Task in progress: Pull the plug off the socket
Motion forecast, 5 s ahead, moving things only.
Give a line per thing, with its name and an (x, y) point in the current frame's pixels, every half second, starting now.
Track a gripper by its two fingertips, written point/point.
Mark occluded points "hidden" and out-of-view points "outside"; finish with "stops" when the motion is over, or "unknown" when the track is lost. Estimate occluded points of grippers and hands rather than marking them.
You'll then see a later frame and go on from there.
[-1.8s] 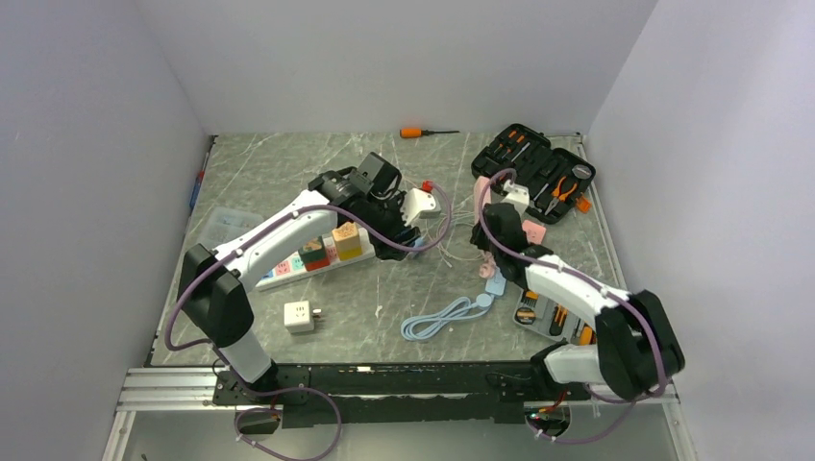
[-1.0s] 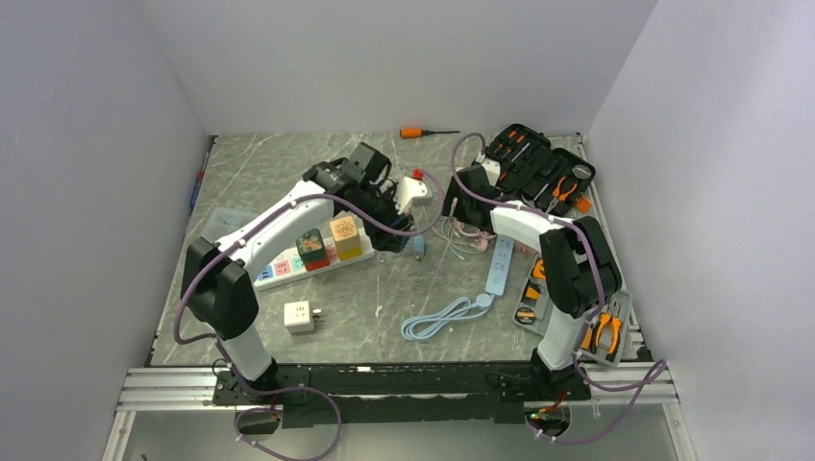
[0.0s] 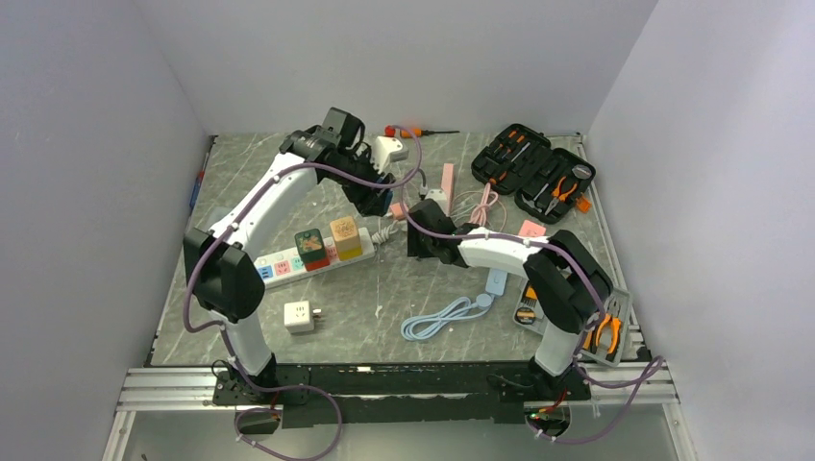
blue cube adapter: (382, 199) (392, 208) (413, 220) (427, 227) (430, 229) (433, 232) (436, 234) (439, 237) (442, 239) stops
robot's left gripper: (375, 197)/(385, 214) (381, 197)/(393, 212) (420, 213)/(428, 229) (432, 230)/(440, 245) (431, 224)/(444, 246) (350, 164)/(370, 182) (291, 201)/(314, 213) (272, 210)/(297, 222) (260, 227)/(286, 237) (236, 236)/(264, 243) (234, 238)/(261, 245)
robot's right gripper: (411, 247)/(426, 246) (449, 255)/(456, 255) (472, 257)/(491, 262) (470, 249)/(493, 256) (467, 249)/(495, 257) (429, 246)/(456, 248) (394, 260)/(418, 257) (405, 249)/(430, 247) (342, 235)/(373, 225) (297, 257)/(327, 240) (298, 252)/(322, 237)

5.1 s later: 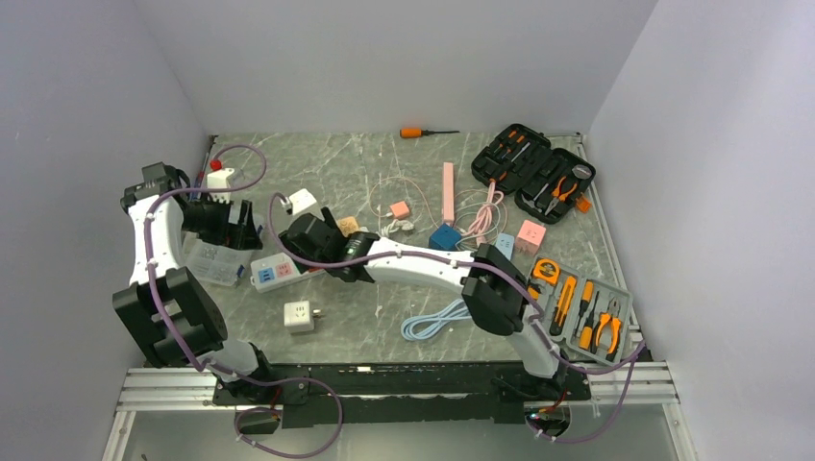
white power strip: (315, 261) (332, 258) (341, 257) (357, 260) (358, 260) (355, 259) (354, 259) (354, 259) (356, 258) (358, 256) (358, 251)
tan cube plug: (346, 228) (373, 227) (395, 236) (413, 271) (414, 278) (411, 279) (410, 279) (410, 279) (410, 282) hidden (404, 285)
yellow cube socket: hidden hidden (386, 241) (400, 253) (400, 256) (398, 256) (397, 256) (397, 260) hidden hidden hidden
robot's left gripper: (235, 238)/(262, 245) (268, 258)/(290, 271) (285, 261)/(304, 279) (304, 259)/(320, 279) (323, 262)/(338, 284) (313, 257)/(330, 281) (267, 217)/(295, 239) (309, 258)/(325, 286) (316, 261)/(330, 288) (319, 271)/(324, 281) (320, 268)/(325, 277)
robot's right gripper: (301, 254)/(325, 239) (332, 257)/(353, 245) (356, 266)/(377, 255) (376, 304)/(396, 293) (376, 306)/(403, 292) (371, 274)/(405, 260) (395, 240)/(429, 235) (379, 256)/(413, 243) (363, 267)/(393, 254) (355, 271)/(385, 258) (355, 271)/(385, 258)

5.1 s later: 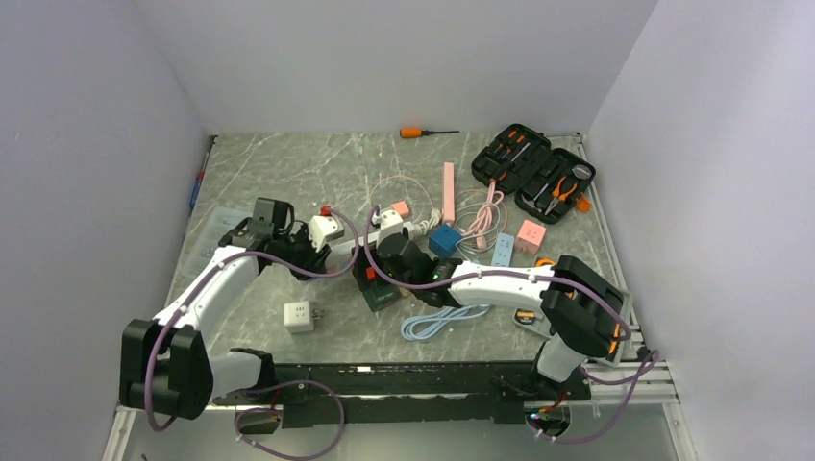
white power strip: (358, 250) (359, 248) (357, 242) (353, 235) (350, 227) (349, 227) (349, 229) (352, 231) stops
dark green cube plug: (379, 295) (378, 295) (381, 303) (384, 313) (387, 323) (376, 325) (368, 326) stops
red cube socket: (371, 273) (369, 273) (369, 282) (369, 293) (369, 305) (358, 304) (350, 303) stops
tan cube plug: (404, 285) (403, 285) (403, 276) (405, 264) (406, 251) (403, 252) (401, 255) (402, 260) stops
robot's left gripper: (321, 262)/(326, 271) (321, 260)/(326, 270) (320, 261)/(325, 270) (319, 258)/(325, 268) (316, 244)/(323, 253) stops
robot's right gripper: (354, 271)/(384, 258) (351, 269)/(381, 256) (350, 267)/(370, 258) (351, 266)/(371, 257) (357, 296)/(376, 284) (337, 304)/(358, 290) (338, 296)/(369, 276) (391, 265)/(423, 254) (378, 240)/(408, 229) (372, 246)/(399, 237) (374, 248)/(393, 241)

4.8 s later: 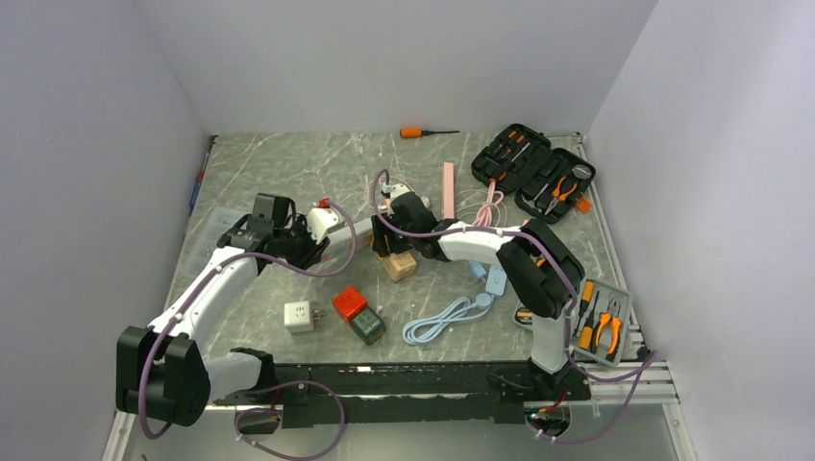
white power strip: (354, 234) (360, 233) (347, 216) (345, 210) stops
red cube socket: (350, 303) (350, 303) (350, 303) (350, 303) (350, 303) (350, 303) (348, 303) (352, 300) (357, 297) (356, 288) (342, 282)
tan cube plug: (400, 265) (405, 267) (409, 296) stops
yellow cube socket: (387, 243) (393, 246) (397, 273) stops
small pink charger: hidden (391, 204) (385, 185) (387, 175) stops
robot's left gripper: (315, 250)/(321, 259) (319, 249)/(325, 258) (311, 237)/(317, 246) (312, 228)/(319, 236) (307, 223)/(322, 241) (291, 203)/(314, 224) (287, 216)/(309, 238) (292, 228)/(312, 251) stops
robot's right gripper: (374, 248)/(393, 241) (381, 249)/(400, 243) (381, 277)/(401, 268) (385, 283)/(404, 274) (388, 283)/(418, 270) (385, 270)/(419, 255) (354, 327)/(383, 299) (358, 340)/(384, 314) (360, 337)/(377, 320) (371, 314)/(390, 300) (338, 308)/(360, 300)

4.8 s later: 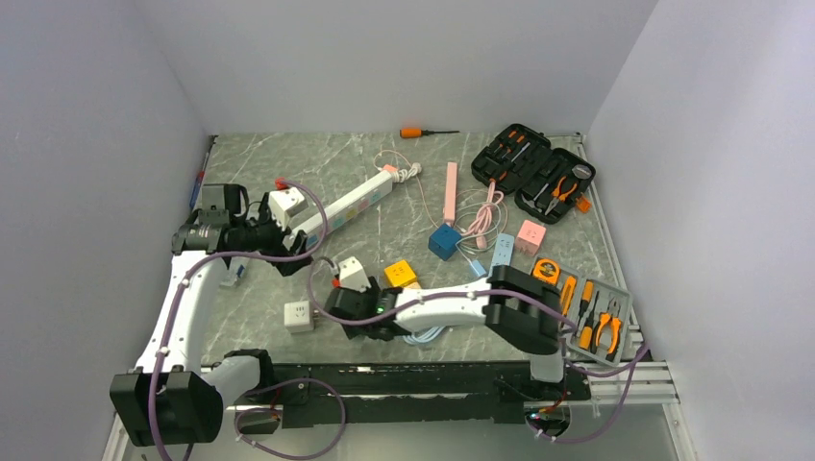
red cube socket: (344, 285) (336, 275) (336, 271) (337, 271) (346, 272) (365, 279) (365, 284) (364, 289) (363, 306) (362, 316) (361, 318)
yellow cube socket: (401, 275) (401, 275) (400, 276) (400, 276) (400, 276) (399, 278) (398, 282) (396, 286) (396, 292) (396, 295) hidden
robot's left gripper: (292, 233)/(313, 259) (284, 229)/(308, 257) (274, 230)/(300, 254) (260, 224)/(287, 245) (260, 225)/(287, 246) (264, 228)/(290, 250) (266, 234)/(291, 257) (267, 235)/(292, 258) stops
robot's right gripper: (352, 320)/(373, 309) (327, 313)/(363, 302) (343, 262)/(374, 241) (320, 274)/(342, 247) (323, 268)/(345, 248) (365, 255)/(394, 240) (365, 249)/(392, 228) (362, 265)/(384, 241) (369, 292)/(391, 267) (372, 292)/(398, 264) (355, 319)/(373, 287)

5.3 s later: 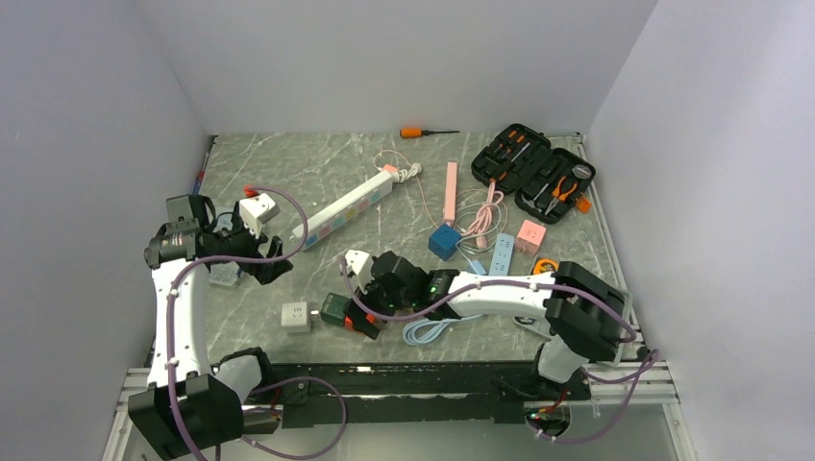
dark green cube plug: (335, 309) (335, 309) (344, 307) (351, 296) (334, 286) (311, 284) (304, 286) (297, 287) (295, 289) stops
red cube socket: (360, 318) hidden hidden (369, 313) (355, 300) (334, 295) (328, 295) stops
robot's left gripper: (269, 240)/(292, 265) (269, 240)/(292, 265) (271, 243)/(293, 271) (281, 261)/(298, 299) (292, 265)/(303, 306) (301, 269)/(305, 309) (306, 272)/(308, 308) (306, 278)/(307, 304) (306, 278)/(307, 307) (307, 280)/(307, 304) (315, 279)/(313, 303)
robot's right gripper: (353, 328)/(370, 295) (354, 341)/(369, 312) (362, 333)/(374, 312) (372, 331)/(389, 312) (356, 312)/(373, 298) (334, 311)/(347, 295) (324, 307)/(337, 292) (323, 312)/(335, 297) (320, 317)/(331, 302) (322, 320)/(333, 304) (330, 320)/(341, 304)

